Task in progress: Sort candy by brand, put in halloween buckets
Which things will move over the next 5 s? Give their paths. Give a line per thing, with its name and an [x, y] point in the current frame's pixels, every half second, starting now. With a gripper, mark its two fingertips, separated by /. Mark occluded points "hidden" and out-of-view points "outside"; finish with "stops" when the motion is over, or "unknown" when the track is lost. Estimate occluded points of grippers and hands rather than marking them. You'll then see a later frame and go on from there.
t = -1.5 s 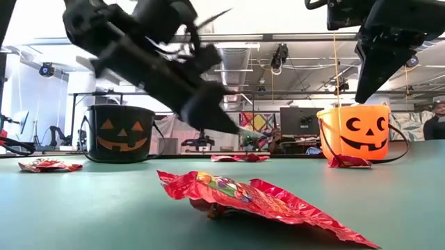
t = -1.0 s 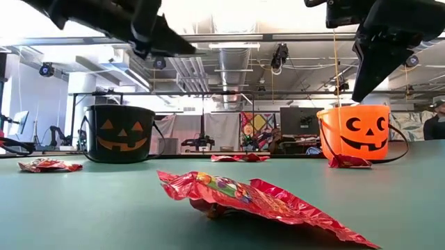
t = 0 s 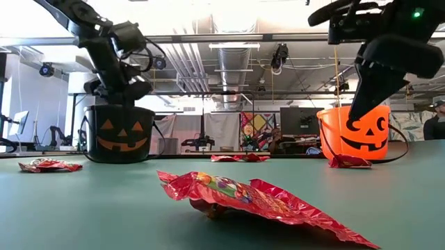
red candy packet: [349, 162] [350, 162] [351, 162] [346, 151] [326, 105] [333, 102] hidden hidden hidden hidden hidden
robot's left gripper: [127, 114]/[133, 114] [112, 113]/[124, 114] [158, 44]/[160, 27] [173, 7]/outside [185, 17]/outside [177, 8]/outside [174, 5]/outside outside outside outside outside
robot's right gripper: [352, 114]/[351, 114] [335, 137]/[343, 132] [333, 155]/[342, 152] [338, 145]/[338, 144] [314, 98]/[314, 97] [338, 104]/[339, 103] [347, 110]/[350, 108] [330, 98]/[341, 93] [275, 94]/[284, 93] [245, 140]/[254, 138] [256, 157]/[258, 156]

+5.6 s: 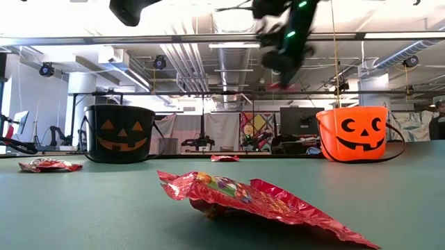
red candy packet: [282, 87] [353, 92] hidden hidden hidden hidden hidden hidden hidden hidden hidden
red candy packet: [225, 158] [225, 158] [225, 158] [225, 158] [225, 158] [225, 158] [225, 158] [222, 157] [232, 152] [266, 146] [312, 155]
robot's left gripper: outside outside outside outside outside [198, 18]/outside [193, 28]/[198, 10] [193, 35]/[198, 16] [193, 37]/[195, 25] [189, 49]/[191, 35] [190, 49]/[189, 33]
robot's right gripper: [282, 84]/[282, 84] [351, 85]/[351, 85] [345, 111]/[345, 110] [340, 111]/[350, 109] [307, 86]/[319, 87] [252, 106]/[261, 108] [226, 146]/[238, 144] [228, 157]/[236, 157] [234, 153]/[234, 153] [269, 115]/[269, 115] [359, 125]/[359, 125]

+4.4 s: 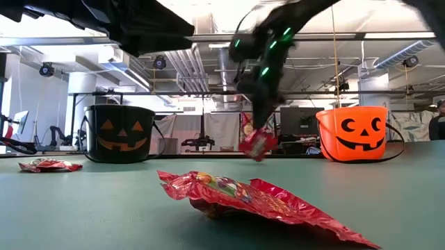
red candy packet: [257, 144] [303, 153] [348, 162] [357, 164] [362, 162] [325, 86] hidden hidden hidden hidden hidden
robot's left gripper: [191, 44]/[192, 31] [189, 50]/[189, 37] [191, 46]/[188, 29] [192, 44]/[190, 26] [192, 44]/[190, 26] [192, 45]/[191, 26] [191, 47]/[190, 26] [190, 32]/outside [200, 4]/outside [207, 1]/outside outside
robot's right gripper: [257, 125]/[257, 125] [334, 111]/[334, 111] [382, 140]/[382, 141] [352, 160]/[353, 157] [366, 178]/[367, 175] [320, 81]/[321, 81] [342, 107]/[343, 106] [337, 122]/[344, 117] [340, 84]/[350, 83] outside outside

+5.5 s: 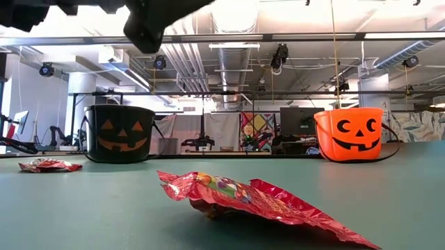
robot's left gripper: outside [213, 18]/outside [213, 18]/outside outside outside outside [229, 1]/outside [228, 7]/outside [227, 18]/outside outside outside
robot's right gripper: outside outside [350, 84]/[352, 83] [343, 123]/[346, 123] [328, 104]/[341, 100] [410, 68]/[400, 86] outside outside outside [325, 84]/[325, 84] [336, 107]/[337, 107]

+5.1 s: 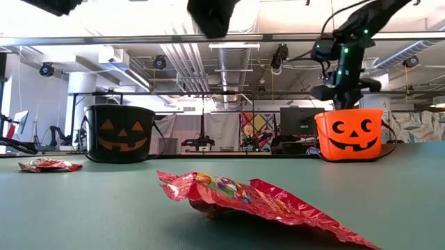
red candy packet: hidden hidden hidden hidden hidden hidden [350, 89] hidden [340, 86] [338, 102] hidden
robot's left gripper: outside outside outside outside outside [238, 53]/[239, 29] [211, 98]/[214, 91] [214, 84]/[218, 68] [193, 70]/[188, 29] outside outside
robot's right gripper: [336, 109]/[339, 108] [330, 65]/[338, 67] outside outside outside outside [338, 91]/[338, 91] [338, 112]/[341, 111] [335, 87]/[346, 84] [338, 99]/[350, 96] [335, 113]/[351, 111]

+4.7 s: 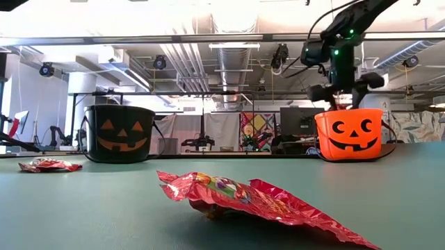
red candy packet: [256, 203] [256, 203] [256, 203] [251, 190] [246, 177] [241, 164] [311, 81] hidden hidden hidden hidden
red and white candy packet: [50, 166] [50, 166] [50, 166] [50, 166] [50, 166] [50, 166] [50, 166] [50, 166] [50, 166] [56, 166] [70, 166]
robot's left gripper: outside outside outside outside outside outside outside [160, 39]/outside [89, 140]/[98, 142] [47, 148]/[70, 158] [59, 168]/[82, 171]
robot's right gripper: [337, 106]/[352, 103] [341, 105]/[357, 102] [322, 40]/[329, 49] [314, 6]/[303, 33] [287, 179]/[251, 169] [259, 177]/[257, 171] [313, 76]/[314, 75] [333, 95]/[337, 94] [330, 96]/[342, 93] [332, 35]/[327, 54] [363, 4]/[345, 31]

